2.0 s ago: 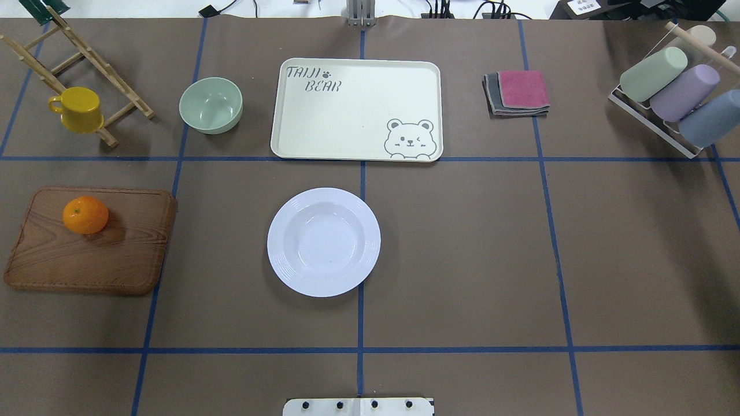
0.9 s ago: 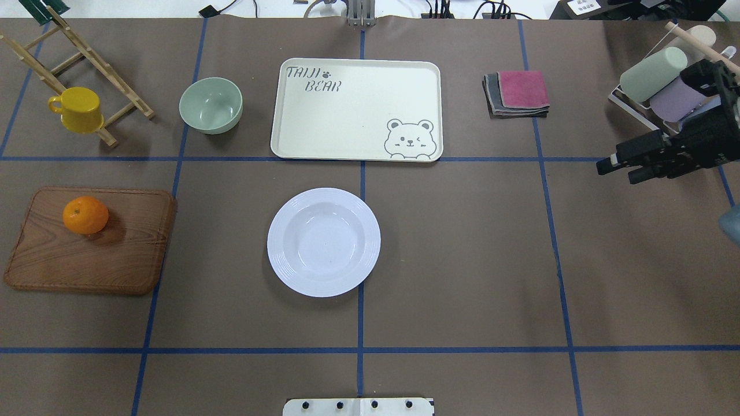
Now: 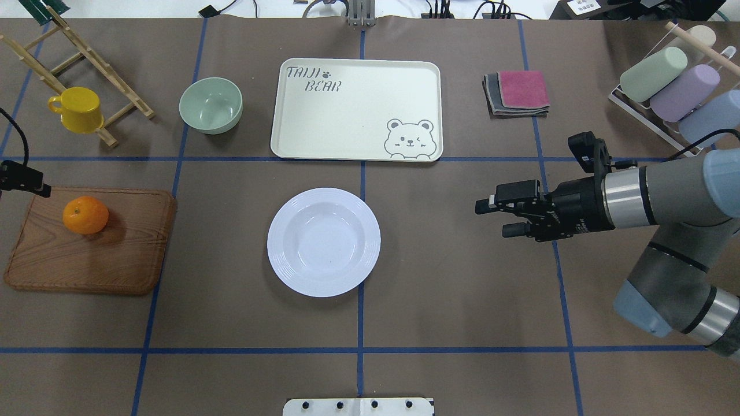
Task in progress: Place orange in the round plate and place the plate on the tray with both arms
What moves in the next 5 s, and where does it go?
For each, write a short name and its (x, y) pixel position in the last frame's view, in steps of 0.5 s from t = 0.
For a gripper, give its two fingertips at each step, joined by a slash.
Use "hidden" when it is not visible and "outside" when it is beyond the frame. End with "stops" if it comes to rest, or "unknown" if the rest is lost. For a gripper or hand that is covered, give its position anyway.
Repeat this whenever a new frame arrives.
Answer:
orange: (86, 215) (86, 215) (86, 215) (91, 214) (97, 213) (132, 206) (217, 188) (253, 204) (285, 221) (307, 234) (309, 235)
robot's left gripper: (0, 195)/(46, 191) (48, 211)/(93, 207) (54, 215)/(98, 211) (62, 213)/(105, 209) (74, 211)/(110, 208) (108, 199)/(142, 193) (200, 188)/(235, 177) (255, 216)/(291, 206) (282, 231)/(315, 221) (280, 228)/(320, 216) (278, 224)/(320, 211)
robot's right gripper: (475, 208)/(501, 231) (455, 217)/(480, 240) (442, 225)/(467, 247) (440, 227)/(464, 249) (439, 228)/(463, 249) (413, 235)/(436, 256) (380, 240)/(405, 259) (372, 237)/(397, 255) (366, 237)/(391, 255) (357, 241)/(382, 258) (350, 241)/(376, 259)

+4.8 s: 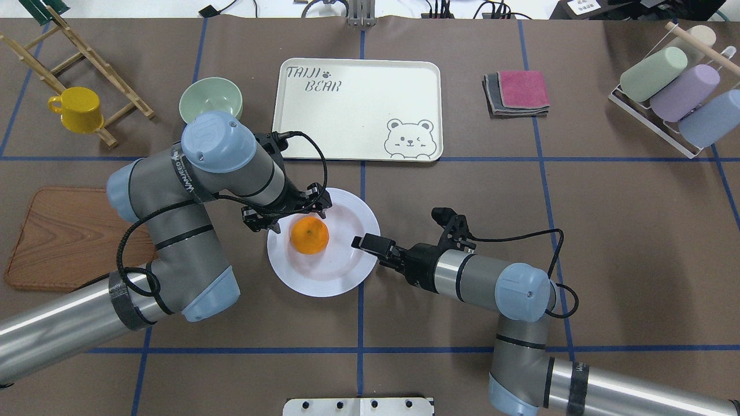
orange: (309, 235) (309, 235) (302, 232) (301, 194) (302, 140) (334, 90) (350, 87) (359, 94) (360, 100) stops
round white plate: (324, 242) (324, 242) (317, 236) (315, 200) (316, 149) (342, 103) (354, 99) (359, 107) (360, 113) stops
robot's left gripper: (279, 227)/(320, 214) (275, 218)/(317, 205) (226, 183)/(270, 169) (174, 157)/(220, 148) (122, 143)/(169, 141) (98, 140)/(144, 143) (96, 140)/(143, 144) (96, 140)/(143, 144) (96, 139)/(142, 143) (93, 141)/(140, 145) (31, 141)/(77, 153)
robot's right gripper: (353, 242)/(379, 259) (345, 240)/(370, 257) (345, 237)/(358, 247) (349, 227)/(350, 228) (350, 182)/(350, 183) (376, 116)/(376, 117) (382, 116)/(382, 118) (381, 126)/(384, 133) (374, 151)/(397, 173) (398, 169)/(438, 184) (456, 145)/(502, 155)

